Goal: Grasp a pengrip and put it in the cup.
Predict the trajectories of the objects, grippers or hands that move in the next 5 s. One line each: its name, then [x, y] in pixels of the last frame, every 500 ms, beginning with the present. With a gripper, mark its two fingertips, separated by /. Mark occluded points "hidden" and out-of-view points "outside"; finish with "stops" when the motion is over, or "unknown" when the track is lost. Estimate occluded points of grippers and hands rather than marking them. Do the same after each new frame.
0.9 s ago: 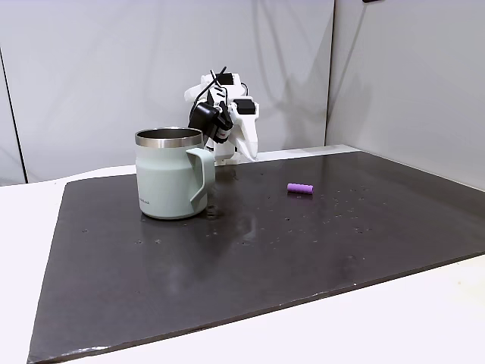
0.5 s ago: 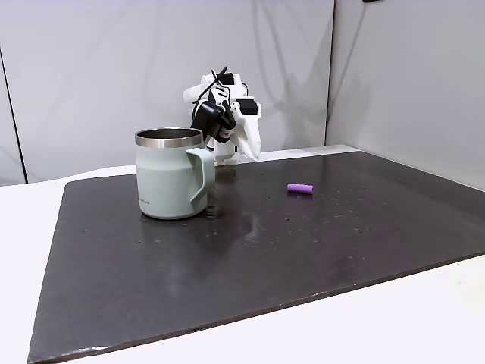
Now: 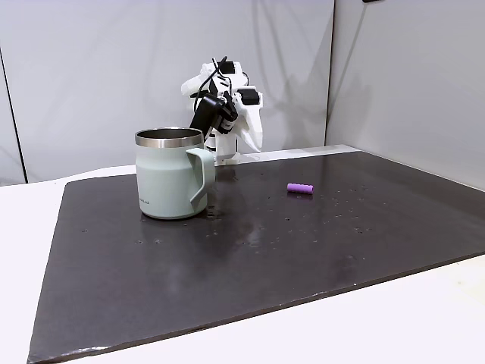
purple pen grip: [300, 189] [300, 189] [300, 189] [300, 189] [300, 189] [300, 189] [300, 189] [303, 184] [271, 140] [238, 97] [185, 94]
white robot gripper: [259, 152]/[257, 151] [276, 136]/[274, 136] [284, 139]/[282, 138] [293, 158]/[294, 154] [304, 182]/[304, 173] [303, 192]/[304, 183] [295, 193]/[297, 186] [295, 186]/[296, 183] [262, 143]/[263, 140] [229, 100]/[230, 98] [175, 96]/[176, 94]

